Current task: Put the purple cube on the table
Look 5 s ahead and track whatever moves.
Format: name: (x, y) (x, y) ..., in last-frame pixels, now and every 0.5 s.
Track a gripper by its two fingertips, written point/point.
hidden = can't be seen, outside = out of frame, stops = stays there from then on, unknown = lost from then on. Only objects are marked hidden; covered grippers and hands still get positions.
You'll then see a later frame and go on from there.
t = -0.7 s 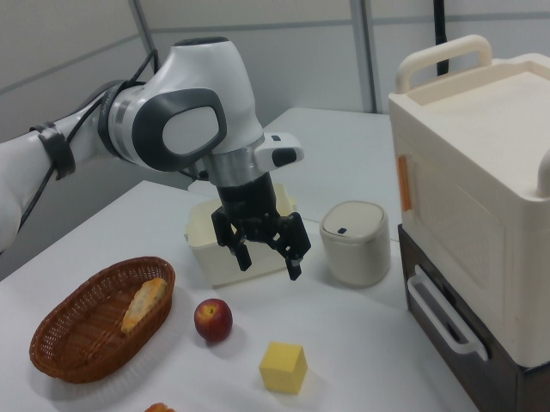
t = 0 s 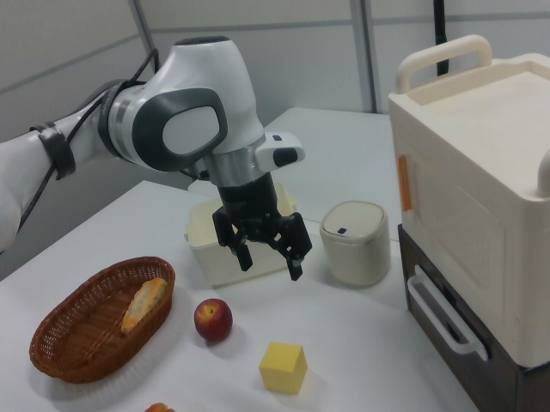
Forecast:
robot gripper: (246, 268)/(295, 277) (246, 268)/(295, 278) (246, 268)/(295, 278) (246, 266)/(295, 277) (256, 282)/(307, 293) (282, 329)/(337, 340) (308, 376)/(368, 387) (322, 402)/(385, 410) outside outside outside

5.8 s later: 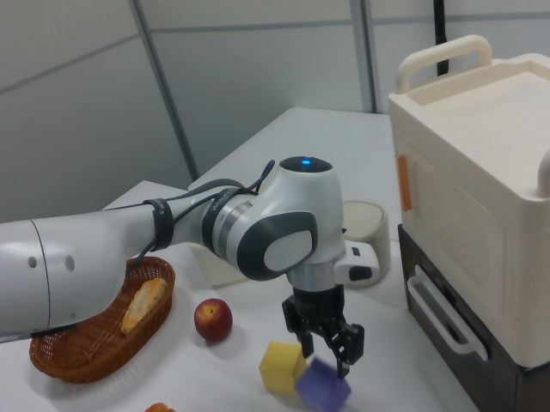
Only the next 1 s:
purple cube: (323, 388) (321, 378) (319, 367)
robot gripper: (308, 355)/(342, 376) (283, 307)/(322, 323) (258, 259)/(301, 270)

